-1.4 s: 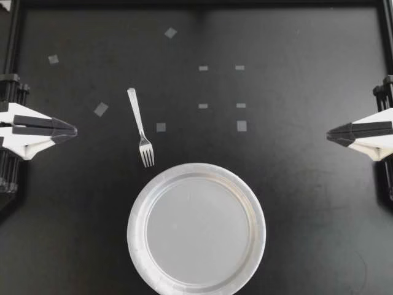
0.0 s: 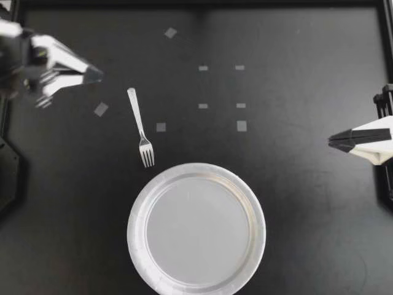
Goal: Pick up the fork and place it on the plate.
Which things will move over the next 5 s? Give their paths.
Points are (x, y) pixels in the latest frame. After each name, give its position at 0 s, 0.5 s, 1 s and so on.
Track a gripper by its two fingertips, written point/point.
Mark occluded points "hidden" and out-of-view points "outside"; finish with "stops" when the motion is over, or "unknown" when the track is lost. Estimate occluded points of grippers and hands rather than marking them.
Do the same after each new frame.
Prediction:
clear plastic fork: (141, 128) (141, 128) (141, 128) (141, 128) (141, 128) (141, 128) (143, 128) (145, 128) (159, 126) (182, 123) (204, 119)
left gripper: (103, 74)/(102, 78) (103, 95)/(114, 103) (115, 107)/(131, 115) (116, 113)/(136, 115) (120, 122)/(141, 121) (128, 124)/(148, 122) (134, 124)/(147, 123) (140, 124)/(147, 124) (156, 124)/(160, 124) (178, 122)/(182, 123) (199, 121)/(204, 123)
right gripper: (329, 140)/(329, 143) (329, 141)/(329, 144) (331, 141)/(331, 145) (332, 143)/(332, 146) (333, 144)/(333, 149) (333, 146)/(333, 151) (334, 147)/(334, 151) (334, 148)/(334, 152) (334, 145)/(334, 150) (334, 141)/(334, 147) (335, 136)/(334, 144)

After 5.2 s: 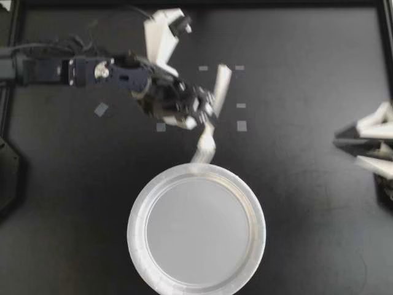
clear plastic fork: (212, 118) (257, 147) (293, 170) (293, 170) (296, 170) (301, 168) (299, 157) (294, 172) (288, 197) (281, 203) (278, 204)
left gripper: (208, 121)/(212, 123) (256, 148)/(259, 150) (294, 170)/(297, 172) (294, 169)/(297, 171) (295, 170)/(299, 173) (291, 179)/(298, 183) (260, 145)/(259, 158) (205, 96)/(202, 120) (154, 75)/(155, 103) (123, 81)/(124, 111) (112, 84)/(113, 115)
right gripper: (335, 135)/(333, 143) (328, 127)/(318, 133) (321, 121)/(305, 125) (312, 120)/(302, 124) (302, 119)/(296, 123) (306, 116)/(301, 122) (312, 121)/(312, 130) (319, 158)/(322, 166) (321, 197)/(322, 202) (313, 207)/(314, 211) (309, 208)/(309, 213)

